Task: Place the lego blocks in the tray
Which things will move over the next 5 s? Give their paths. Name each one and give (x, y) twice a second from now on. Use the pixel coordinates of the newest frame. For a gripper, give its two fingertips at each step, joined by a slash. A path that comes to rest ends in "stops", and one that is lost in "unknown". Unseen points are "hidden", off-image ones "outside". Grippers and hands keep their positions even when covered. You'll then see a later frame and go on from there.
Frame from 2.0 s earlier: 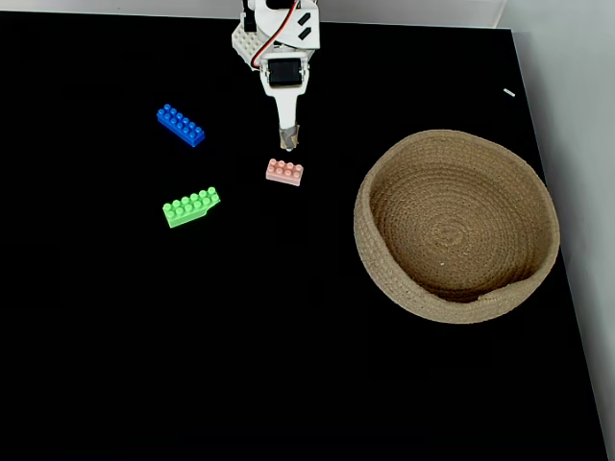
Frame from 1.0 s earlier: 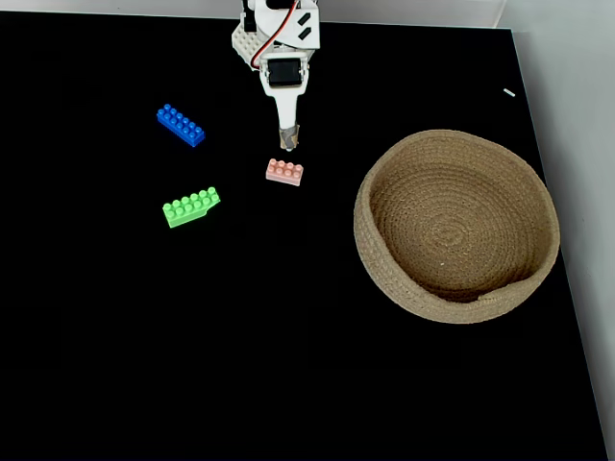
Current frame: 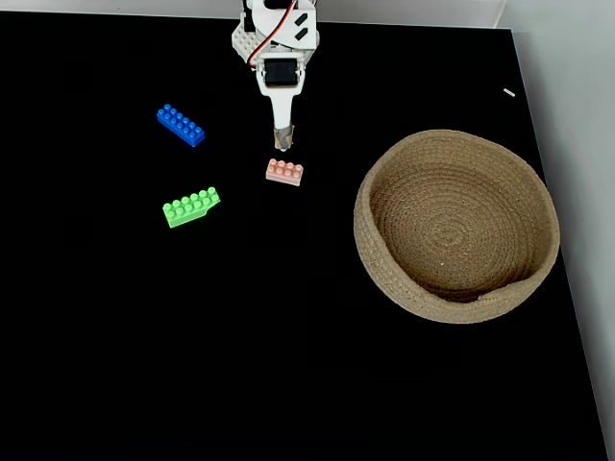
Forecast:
pink lego block: (284, 172) (284, 172) (284, 172) (284, 172) (285, 173) (285, 174) (314, 175) (375, 201) (417, 226) (418, 242) (420, 258)
white robot gripper: (283, 151)/(284, 147) (283, 155)/(291, 144) (275, 169)/(289, 150) (274, 182)/(288, 157) (274, 188)/(286, 162) (278, 184)/(285, 164) (306, 181)/(315, 163) (370, 184)/(376, 167) (382, 191)/(382, 171) (302, 199)/(297, 171) (223, 208)/(211, 171)

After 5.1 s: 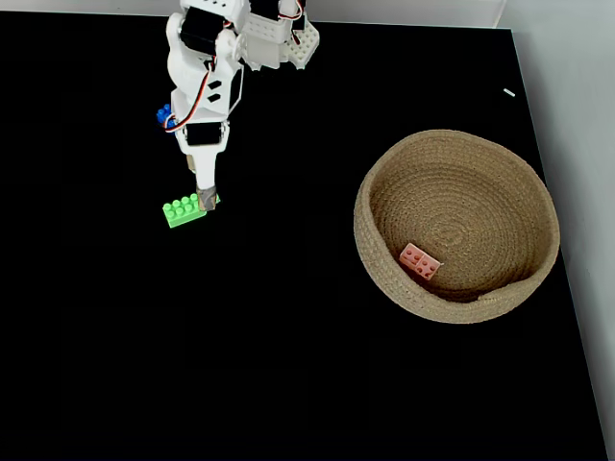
green lego block: (191, 206) (191, 206) (190, 198) (251, 172) (353, 164) (409, 216) (404, 268) stops
white robot gripper: (208, 209)/(194, 171) (191, 225)/(181, 185) (188, 220)/(182, 191) (247, 191)/(243, 168) (349, 175)/(342, 153) (384, 188)/(382, 161) (281, 184)/(305, 149) (125, 154)/(182, 122) (164, 139)/(213, 108) (158, 140)/(208, 112) (152, 142)/(203, 117)

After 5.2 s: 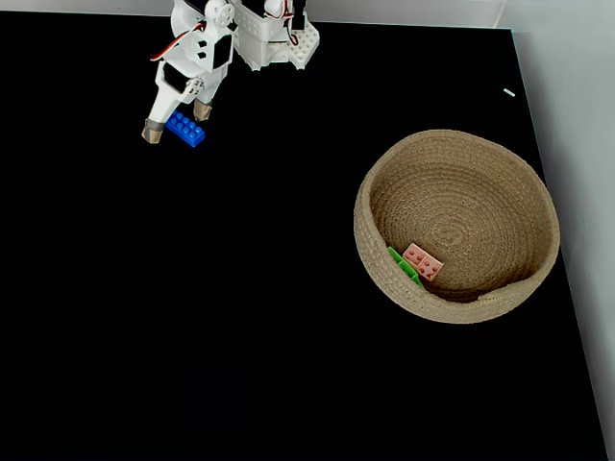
blue lego block: (181, 125) (185, 123) (209, 119) (289, 119) (370, 140) (386, 181) (403, 223) stops
white robot gripper: (150, 142)/(201, 119) (171, 137)/(202, 119) (206, 131)/(225, 115) (289, 129)/(306, 110) (362, 138)/(378, 117) (355, 156)/(374, 135) (349, 174)/(370, 153) (284, 134)/(292, 127) (278, 135)/(281, 132) (281, 137)/(283, 134) (283, 137)/(285, 134)

